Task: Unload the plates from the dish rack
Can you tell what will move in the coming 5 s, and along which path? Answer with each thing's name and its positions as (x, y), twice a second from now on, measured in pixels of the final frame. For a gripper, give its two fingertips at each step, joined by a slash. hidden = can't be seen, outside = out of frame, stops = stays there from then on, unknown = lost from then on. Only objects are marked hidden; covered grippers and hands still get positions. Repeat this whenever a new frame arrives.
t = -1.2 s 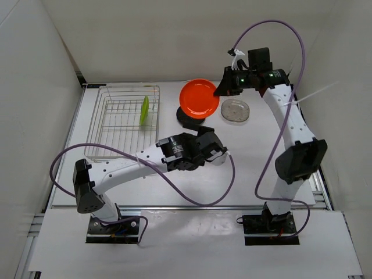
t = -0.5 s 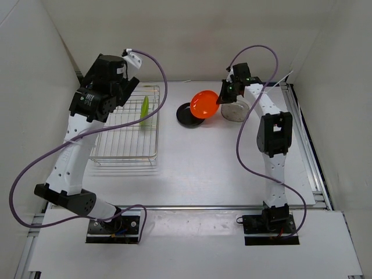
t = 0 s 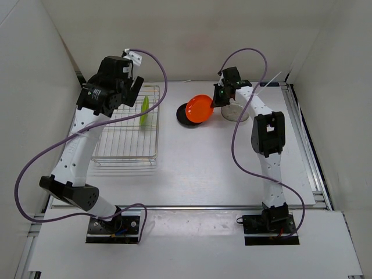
orange plate: (199, 109) (195, 112) (191, 113) (191, 113) (191, 113) (191, 113) (191, 113) (191, 113) (191, 113) hidden hidden
green plate: (144, 111) (144, 111) (144, 111) (144, 111) (144, 111) (144, 111) (140, 103) (144, 99) (175, 113) (190, 109) (192, 110)
robot's left gripper: (104, 85)/(126, 95) (108, 92)/(130, 102) (110, 98)/(132, 106) (135, 98)/(152, 101) (140, 106)/(152, 105) (144, 106)/(148, 106) (146, 101)/(147, 101) (150, 103)/(150, 103) (172, 135)/(172, 136) (193, 127)/(193, 127) (193, 127)/(193, 128)
robot's right gripper: (212, 106)/(212, 106) (210, 107)/(211, 107) (203, 108)/(213, 108) (210, 94)/(224, 92) (211, 98)/(225, 95) (211, 98)/(224, 95) (211, 98)/(224, 95) (212, 93)/(229, 92) (202, 99)/(212, 95) (201, 105)/(207, 102) (206, 102)/(206, 102)

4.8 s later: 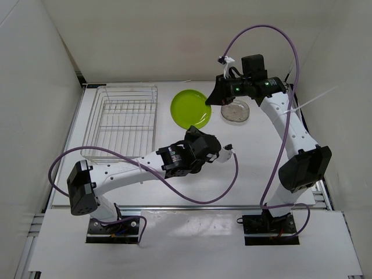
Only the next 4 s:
green plate: (191, 109) (193, 110) (202, 103) (198, 105) (195, 107) (191, 112) stops
robot's left gripper: (193, 127)/(193, 128) (190, 125)/(185, 145) (140, 111)/(149, 129) (108, 84)/(130, 94) (110, 90)/(131, 99) (113, 98)/(134, 106) (108, 105)/(129, 106) (100, 110)/(119, 107) (84, 110)/(104, 106)
robot's right gripper: (206, 102)/(206, 102) (209, 101)/(209, 101) (216, 98)/(216, 98) (211, 101)/(211, 101) (208, 104)/(208, 104) (199, 107)/(209, 108) (206, 99)/(223, 96) (266, 102)/(289, 102) (289, 120)/(313, 124)

